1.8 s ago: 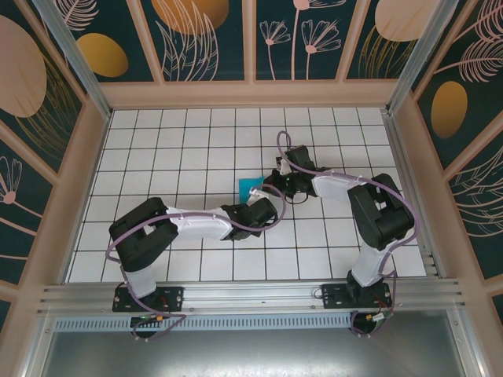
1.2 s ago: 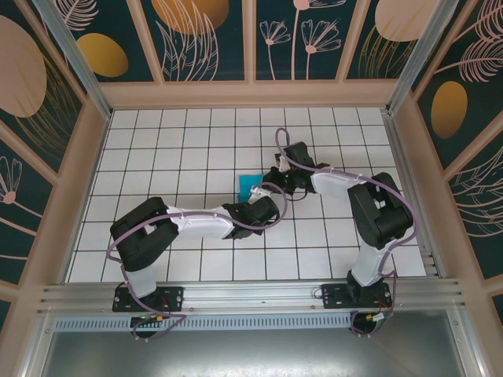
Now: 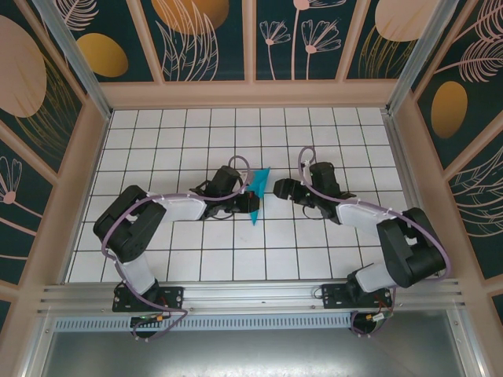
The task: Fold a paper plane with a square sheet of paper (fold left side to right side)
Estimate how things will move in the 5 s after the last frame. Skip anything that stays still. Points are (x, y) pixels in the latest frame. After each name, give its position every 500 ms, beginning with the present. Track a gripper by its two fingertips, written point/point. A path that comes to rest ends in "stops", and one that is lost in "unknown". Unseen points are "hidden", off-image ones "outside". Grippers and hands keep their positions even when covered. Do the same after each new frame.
robot's right gripper: (275, 187)/(289, 191) (272, 189)/(285, 194) (272, 189)/(283, 195) (267, 181)/(277, 187) (267, 181)/(275, 186) (270, 174)/(281, 182) (264, 164)/(276, 175) (259, 163)/(272, 174) (256, 165)/(271, 175) (255, 166)/(271, 176) (266, 166)/(282, 175)

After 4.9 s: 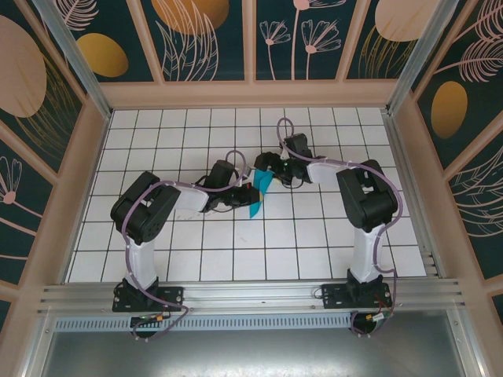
robot's left gripper: (261, 198)/(261, 198) (263, 196)/(263, 196) (266, 197)/(267, 196) (264, 194)/(264, 194) (264, 193)/(264, 193) (264, 193)/(264, 193) (261, 193)/(264, 192) (258, 193)/(264, 190) (251, 195)/(260, 193) (253, 184)/(261, 182) (258, 183)/(263, 181)
robot's right gripper: (257, 165)/(273, 175) (281, 177)/(294, 184) (279, 183)/(291, 190) (277, 182)/(288, 189) (268, 181)/(276, 187) (265, 178)/(273, 185) stops

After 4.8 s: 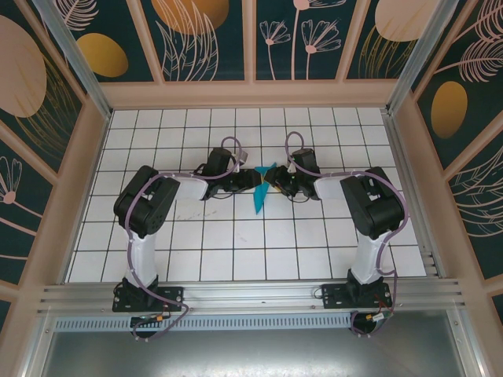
robot's left gripper: (256, 183)/(263, 181) (259, 184)/(262, 183) (261, 182)/(262, 181) (259, 181)/(260, 181) (258, 180)/(258, 180) (256, 180)/(256, 179) (256, 180)/(256, 180) (256, 180)/(256, 180) (256, 180)/(256, 179) (256, 180)/(256, 179) (243, 172)/(247, 171)
robot's right gripper: (265, 179)/(272, 185) (265, 179)/(272, 185) (264, 178)/(272, 184) (263, 173)/(273, 181) (261, 168)/(272, 177) (262, 169)/(273, 177) (266, 172)/(274, 178) (265, 164)/(268, 165) (265, 170)/(267, 171) (267, 173)/(269, 174) (267, 174)/(269, 174)

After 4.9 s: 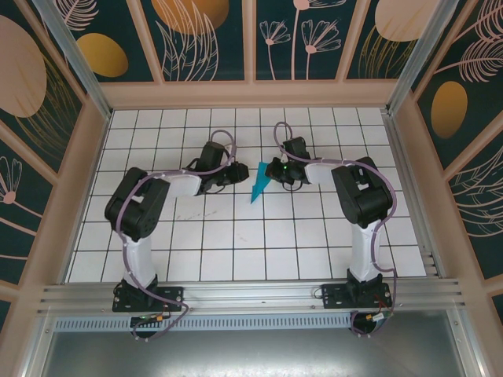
robot's left gripper: (244, 174)/(248, 173) (261, 187)/(263, 187) (263, 189)/(266, 188) (259, 193)/(261, 193) stops

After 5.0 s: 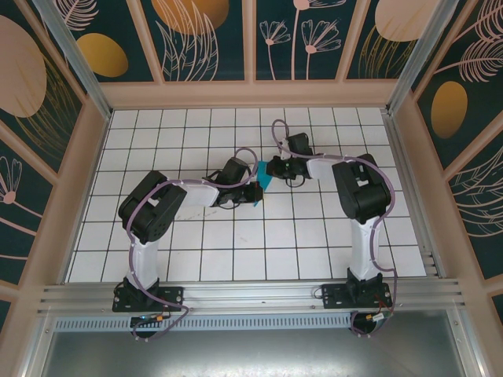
robot's left gripper: (261, 196)/(261, 196) (261, 196)/(261, 196) (261, 196)/(261, 196) (261, 196)/(261, 196) (261, 195)/(261, 195) (257, 196)/(262, 195) (261, 202)/(263, 201) (259, 204)/(261, 204) (259, 207)/(262, 206) (260, 190)/(262, 189) (261, 201)/(263, 200)
robot's right gripper: (268, 171)/(269, 171) (274, 164)/(276, 165) (280, 156)/(282, 156) (282, 154)/(284, 155) (264, 177)/(266, 178) stops

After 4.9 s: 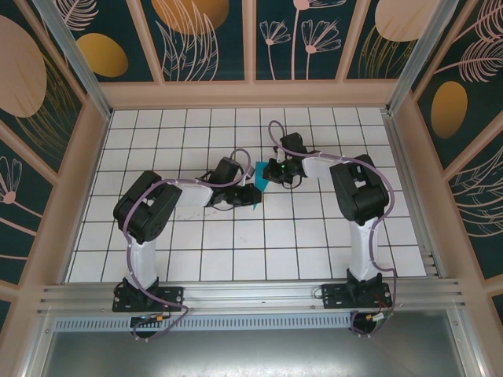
teal paper sheet: (262, 179) (262, 179) (261, 179) (263, 176) (264, 177) (255, 182) (248, 189) (261, 196) stops
robot's left gripper: (260, 200)/(262, 200) (259, 204)/(261, 204) (253, 211)/(255, 211) (236, 184)/(244, 183) (220, 176)/(232, 173) (211, 174)/(225, 171) (200, 168)/(216, 164) (200, 170)/(217, 166) stops
robot's right gripper: (264, 177)/(265, 178) (264, 177)/(265, 178) (264, 177)/(265, 178) (267, 157)/(277, 159) (258, 178)/(273, 180) (263, 178)/(264, 178) (255, 202)/(255, 202) (274, 199)/(282, 201) (255, 199)/(273, 195) (263, 203)/(275, 201) (267, 203)/(272, 202)

